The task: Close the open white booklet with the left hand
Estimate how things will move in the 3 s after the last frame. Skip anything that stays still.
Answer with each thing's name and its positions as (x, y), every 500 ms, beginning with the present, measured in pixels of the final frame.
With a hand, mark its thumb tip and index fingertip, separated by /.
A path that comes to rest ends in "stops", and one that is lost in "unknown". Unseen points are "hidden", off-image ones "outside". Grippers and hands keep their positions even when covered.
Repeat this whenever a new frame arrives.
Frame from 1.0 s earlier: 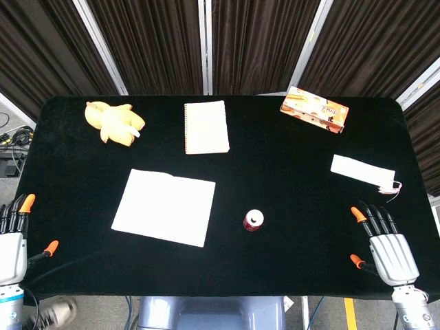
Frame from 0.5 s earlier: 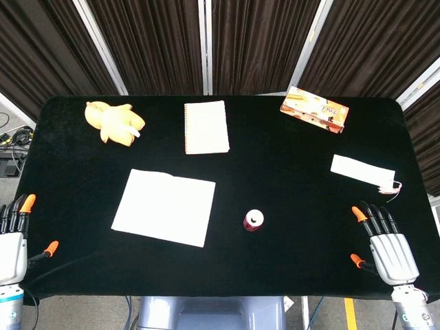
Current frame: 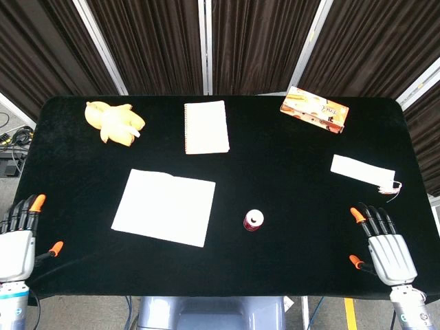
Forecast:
white booklet: (164, 207) (164, 207) (164, 207) (165, 206) (171, 203) (180, 202) (189, 207)
left hand: (60, 243)/(43, 196) (93, 238)/(96, 195) (119, 238)/(128, 199) (131, 232)/(141, 196) (135, 225)/(146, 194) (146, 221)/(159, 190) (161, 219)/(179, 188)

